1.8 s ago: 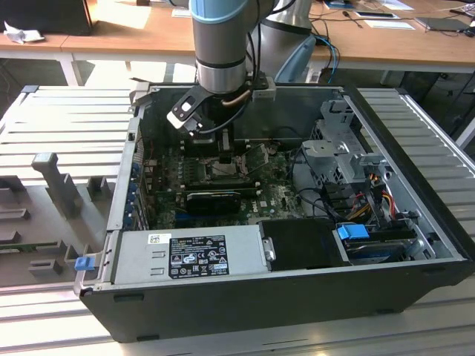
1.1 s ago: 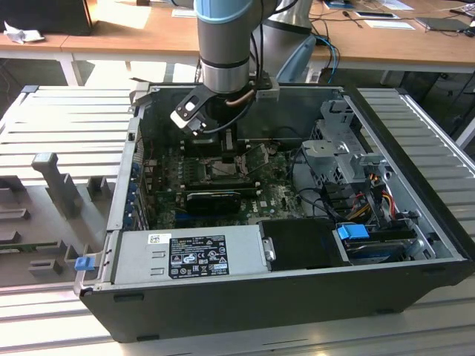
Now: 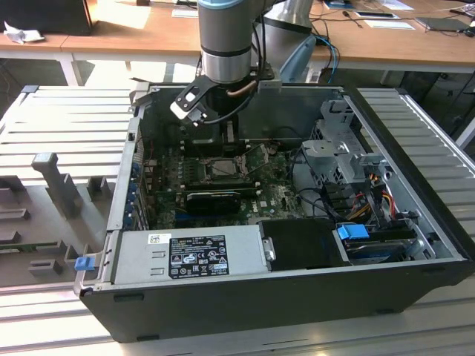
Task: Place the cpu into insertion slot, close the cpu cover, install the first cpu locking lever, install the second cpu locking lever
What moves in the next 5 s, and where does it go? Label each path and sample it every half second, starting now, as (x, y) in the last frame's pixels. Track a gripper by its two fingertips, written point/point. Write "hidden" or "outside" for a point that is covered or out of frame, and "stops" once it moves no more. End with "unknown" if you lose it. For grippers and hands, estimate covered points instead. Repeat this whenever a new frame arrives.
gripper: (229, 157)/(229, 157) (230, 153)/(230, 153) (231, 152)/(231, 152) (236, 151)/(236, 151) (239, 150)/(239, 150) (242, 150)/(242, 150) (247, 150)/(247, 149) (251, 150)/(251, 149) (255, 150)/(255, 149) (260, 149)/(259, 149) (265, 149)/(265, 149)

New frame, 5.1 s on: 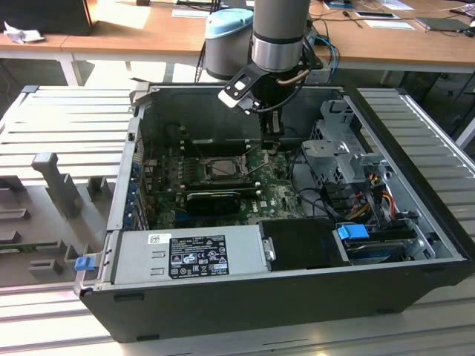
gripper: (266, 149)/(266, 149) (271, 150)/(271, 150) (274, 151)/(274, 150) (278, 153)/(278, 153) (273, 155)/(273, 154) (271, 155)/(271, 154) (269, 155)/(269, 154) stops

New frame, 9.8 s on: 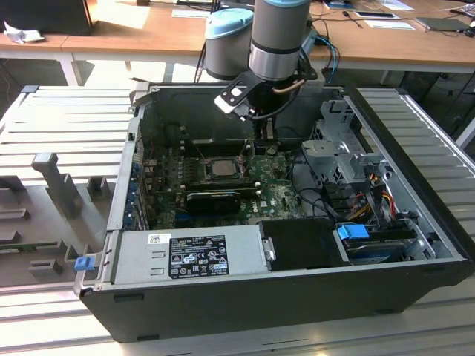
metal CPU socket cover: (246, 155) (245, 155) (245, 155) (244, 155) (244, 155) (243, 155) (242, 155) (242, 155) (241, 155) (237, 155) (229, 163)
gripper: (259, 155)/(259, 155) (258, 155)/(258, 155) (257, 155)/(257, 155) (256, 155)/(256, 155) (255, 155)/(255, 155) (254, 155)/(254, 155) (253, 155)/(253, 155) (252, 155)/(252, 155) (251, 155)/(251, 155) (249, 155)/(249, 155) (246, 157)/(246, 157)

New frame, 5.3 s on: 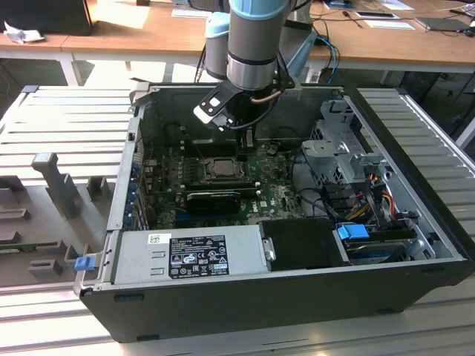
gripper: (242, 160)/(242, 160) (229, 162)/(229, 162) (224, 162)/(224, 162) (223, 162)/(223, 162) (223, 161)/(223, 161) (223, 160)/(223, 160) (223, 158)/(223, 158) (223, 156)/(223, 156) (224, 153)/(224, 152) (224, 149)/(224, 149) (224, 147)/(224, 146)

